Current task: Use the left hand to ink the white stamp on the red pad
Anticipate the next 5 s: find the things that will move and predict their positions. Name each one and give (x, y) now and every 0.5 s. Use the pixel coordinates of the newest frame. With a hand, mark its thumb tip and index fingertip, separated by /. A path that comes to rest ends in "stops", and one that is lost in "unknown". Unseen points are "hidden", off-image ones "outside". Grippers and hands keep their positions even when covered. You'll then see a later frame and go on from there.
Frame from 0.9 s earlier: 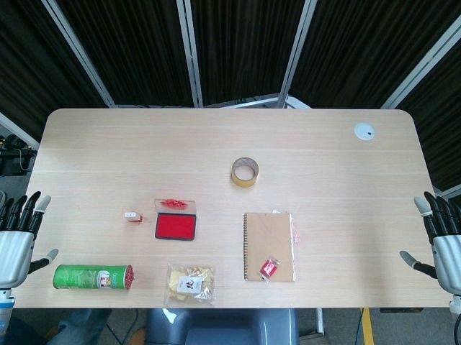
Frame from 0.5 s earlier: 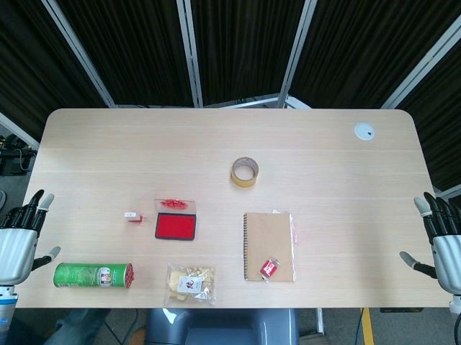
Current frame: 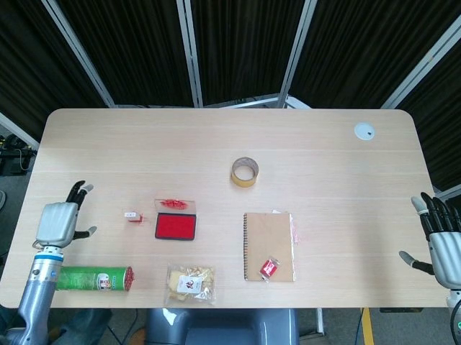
small white and red stamp: (133, 216) (133, 216) (133, 216) (133, 216) (133, 216) (134, 216) (135, 216) (153, 221) (168, 223) (171, 224) (173, 224)
left robot hand: (95, 228)/(91, 186) (120, 224)/(119, 197) (128, 221)/(128, 203) (130, 220)/(131, 206) (132, 219)/(133, 208) (134, 219)/(134, 211) (136, 218)/(136, 211) (155, 223)/(154, 215) (171, 225)/(171, 217) (174, 226)/(174, 218) (176, 226)/(176, 218)
right robot hand: (401, 252)/(413, 198) (407, 253)/(422, 199) (407, 252)/(422, 199) (407, 252)/(422, 198) (407, 252)/(422, 198) (407, 252)/(422, 198) (408, 252)/(423, 198) (409, 252)/(424, 197) (412, 249)/(429, 196) stops

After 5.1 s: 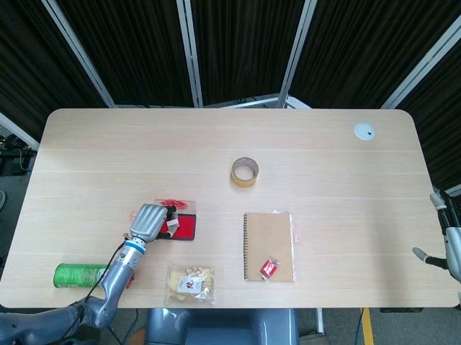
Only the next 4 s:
small white and red stamp: (173, 224) (171, 222) (148, 211) (140, 214) (139, 215) (139, 214) stops
left robot hand: (176, 226)/(176, 218) (174, 224)/(174, 216) (150, 213)/(148, 205) (140, 217)/(139, 209) (137, 221)/(136, 210) (135, 219)/(133, 205) (128, 215)/(125, 193) (105, 216)/(98, 170) (77, 234)/(68, 183)

